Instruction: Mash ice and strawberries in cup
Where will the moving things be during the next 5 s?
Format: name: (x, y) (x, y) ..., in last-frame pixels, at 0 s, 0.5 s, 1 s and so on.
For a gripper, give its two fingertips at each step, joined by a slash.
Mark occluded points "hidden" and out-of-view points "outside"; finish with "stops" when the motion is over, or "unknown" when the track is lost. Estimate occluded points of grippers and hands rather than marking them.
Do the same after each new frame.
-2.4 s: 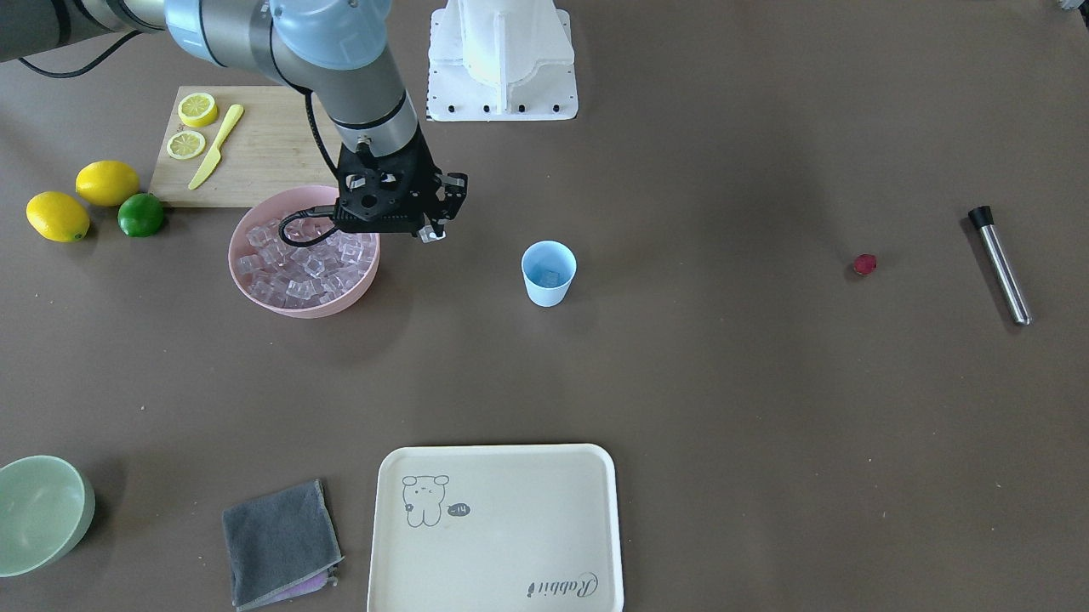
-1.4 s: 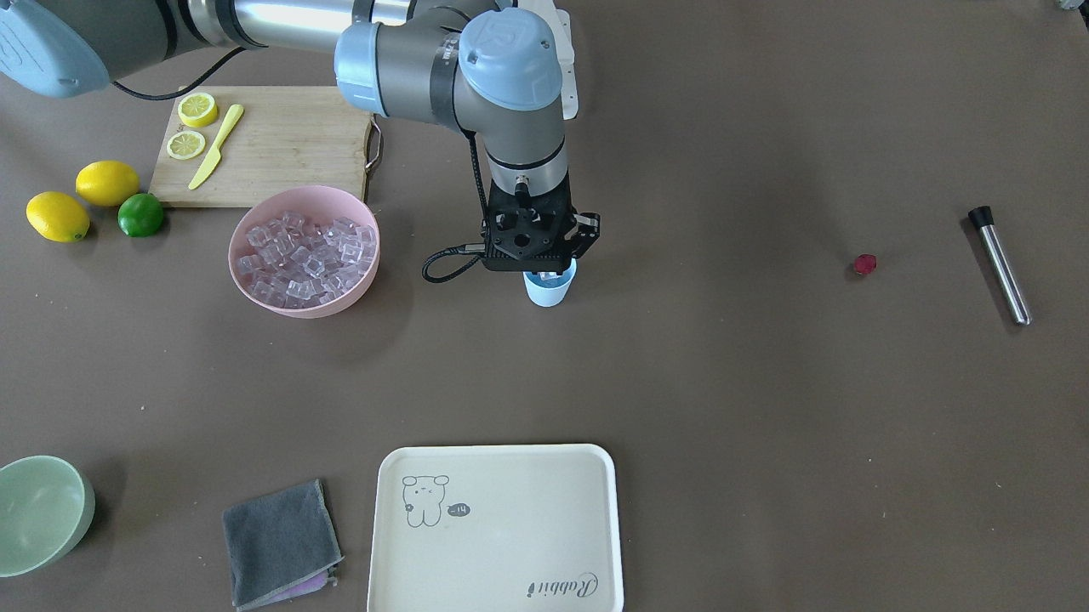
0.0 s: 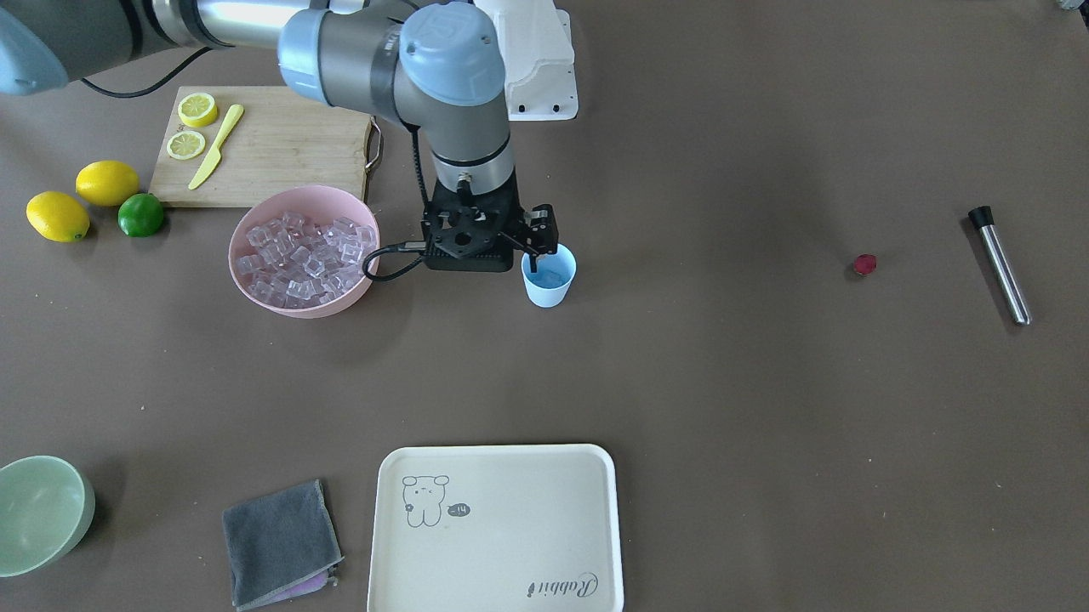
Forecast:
robot's left gripper: outside outside (1073, 280)/(1005, 272) (974, 283)/(913, 279) (916, 280)/(860, 277) (902, 277)/(850, 273) (897, 274)/(852, 270) (879, 274)/(858, 273) (865, 274)/(856, 274) (878, 273)/(844, 272) (882, 268)/(842, 266)
robot's right gripper: (531, 269)/(461, 267) (258, 307)/(179, 319) outside outside outside outside outside outside outside outside outside

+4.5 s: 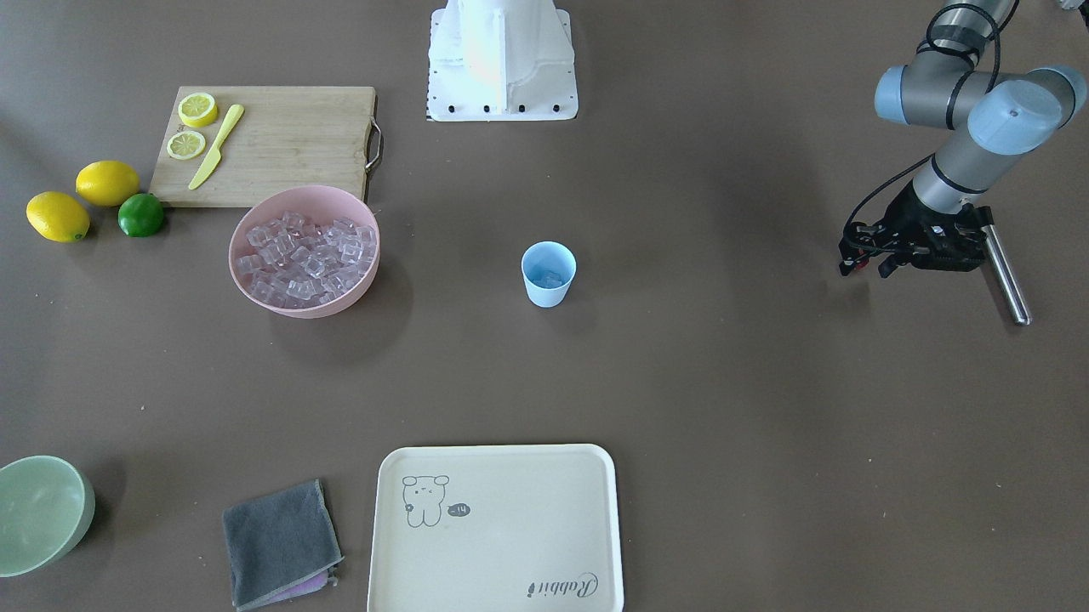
red strawberry: (864, 264) (862, 262) (858, 260) (848, 261) (794, 258) (697, 251) (601, 244) (543, 233) (547, 242) (552, 252) (555, 260)
robot's left gripper: (878, 274)/(844, 272) (882, 269)/(842, 267) (879, 264)/(840, 262) (861, 264)/(841, 263) (808, 273)/(790, 269) (698, 281)/(679, 276) (598, 249)/(578, 243) (546, 241)/(526, 234) (555, 255)/(535, 248) (560, 263)/(540, 257) (563, 270)/(543, 265)

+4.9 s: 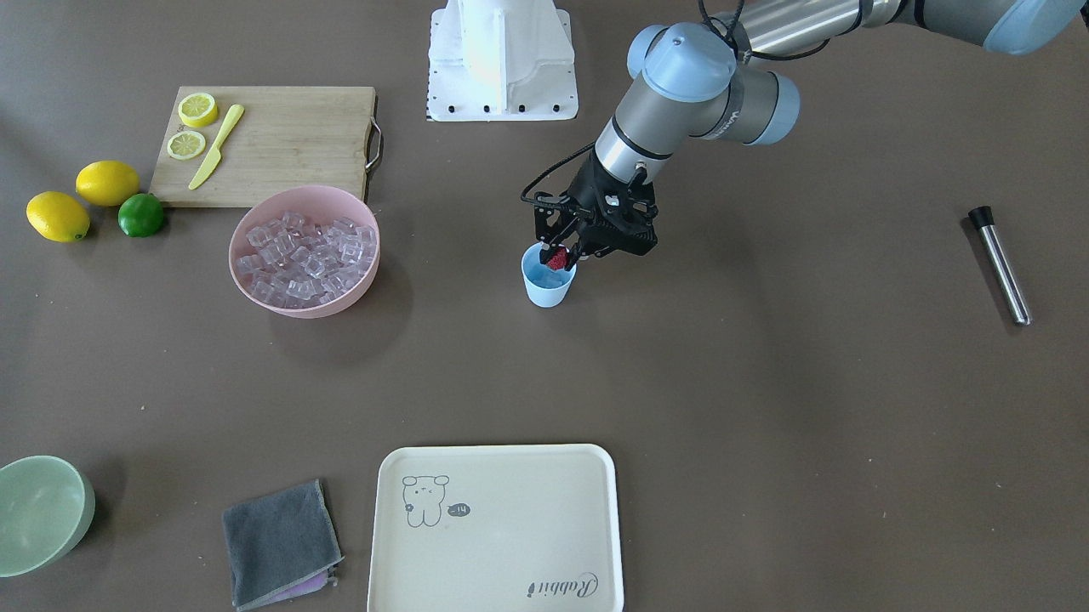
robot's left gripper: (562, 268)/(542, 262) (582, 268)/(532, 257) (652, 267)/(597, 260) (805, 293)/(750, 293) (989, 312)/(929, 313) (1076, 317)/(1017, 315) (1080, 306)/(1024, 304) (1070, 297)/(1018, 296) (1064, 297)/(1011, 295) (1050, 294)/(1000, 290) (1027, 294)/(996, 290)

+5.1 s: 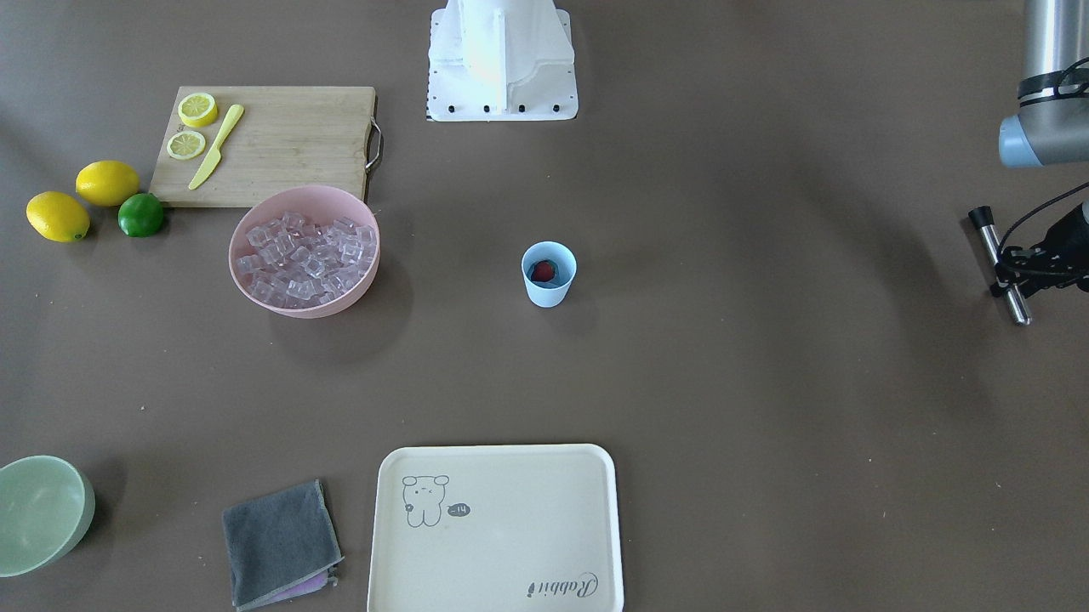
steel muddler with black tip: (1000, 265) (988, 275) (915, 288) (809, 303) (711, 309) (638, 282) (566, 254) (539, 251) (549, 259) (552, 253) (578, 251)
robot's left gripper: (1019, 295)/(994, 292) (1003, 303)/(986, 300) (961, 351)/(942, 343) (832, 386)/(811, 373) (705, 353)/(685, 339) (612, 315)/(592, 298) (534, 262)/(516, 242) (539, 265)/(522, 246) (555, 282)/(540, 264) (556, 261)/(542, 242) (558, 275)/(544, 257)

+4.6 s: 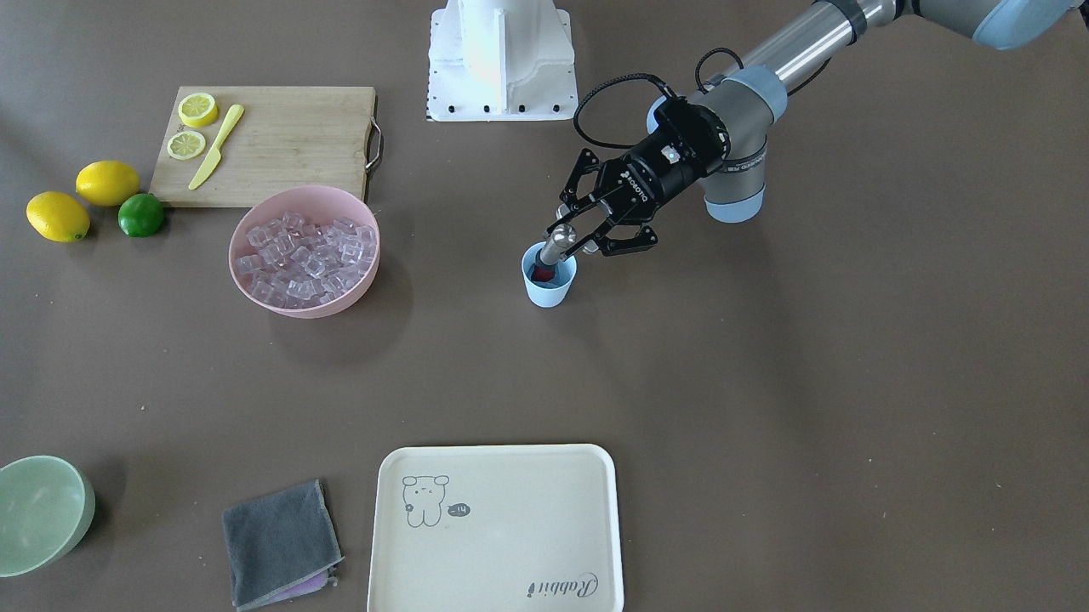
steel muddler with black tip: (553, 252) (583, 251) (614, 250) (646, 250) (755, 264) (863, 278) (922, 283) (947, 280) (959, 280) (954, 283) (949, 286)
robot's left gripper: (557, 260)/(542, 241) (557, 276)/(542, 259) (554, 273)/(536, 254) (654, 290)/(635, 276) (823, 290)/(808, 289) (890, 316)/(876, 318) (969, 323)/(954, 324) (982, 323)/(967, 324) (968, 309)/(943, 309) (960, 315)/(908, 310) (973, 335)/(916, 328)

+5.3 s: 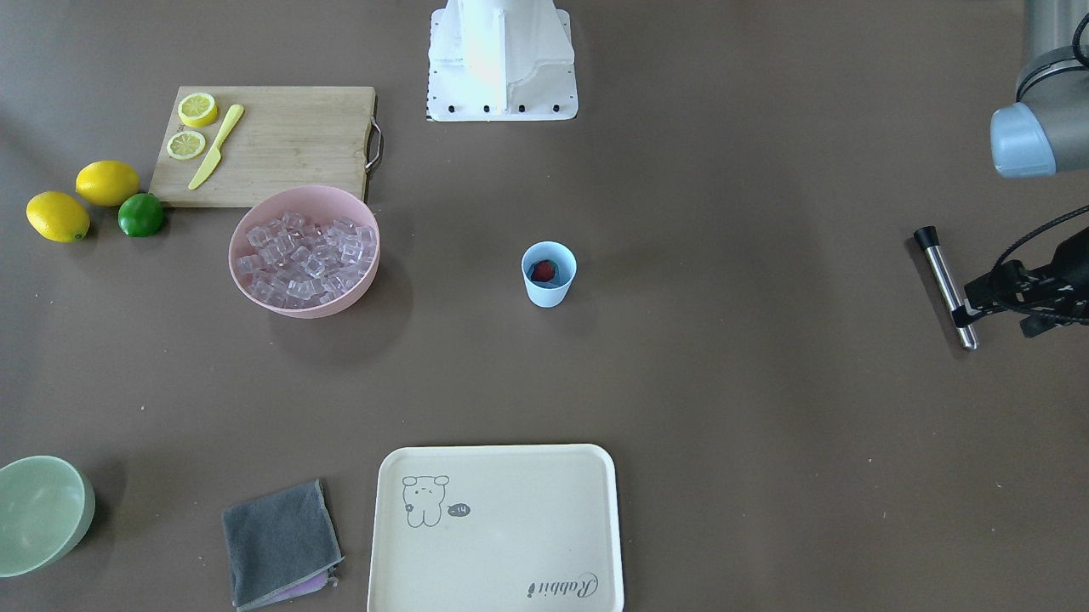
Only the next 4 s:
robot's left gripper: (1018, 333)/(955, 324) outside/(1051, 295) outside/(1075, 295) outside outside stops

